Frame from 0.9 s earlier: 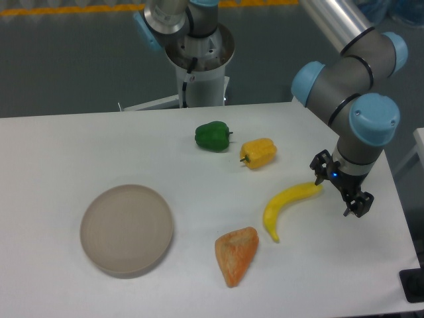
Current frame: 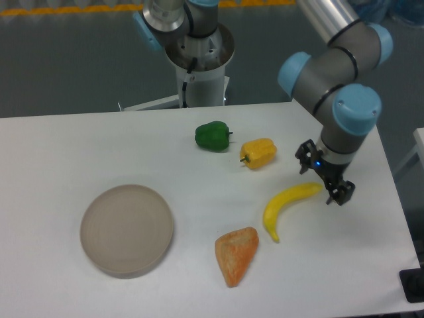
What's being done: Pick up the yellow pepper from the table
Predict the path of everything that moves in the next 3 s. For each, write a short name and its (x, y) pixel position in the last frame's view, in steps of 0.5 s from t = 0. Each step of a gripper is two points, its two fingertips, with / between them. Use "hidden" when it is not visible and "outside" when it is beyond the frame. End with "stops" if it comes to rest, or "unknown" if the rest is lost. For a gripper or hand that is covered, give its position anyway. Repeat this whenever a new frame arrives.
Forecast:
yellow pepper: (258, 153) (258, 153) (258, 153) (258, 154) (267, 161) (286, 177) (306, 192)
black robot gripper: (302, 172)/(329, 202) (275, 154)/(295, 183) (254, 140)/(269, 168) (253, 142)/(267, 166) (261, 150)/(275, 172) (280, 164)/(296, 186) (298, 179)/(316, 201)

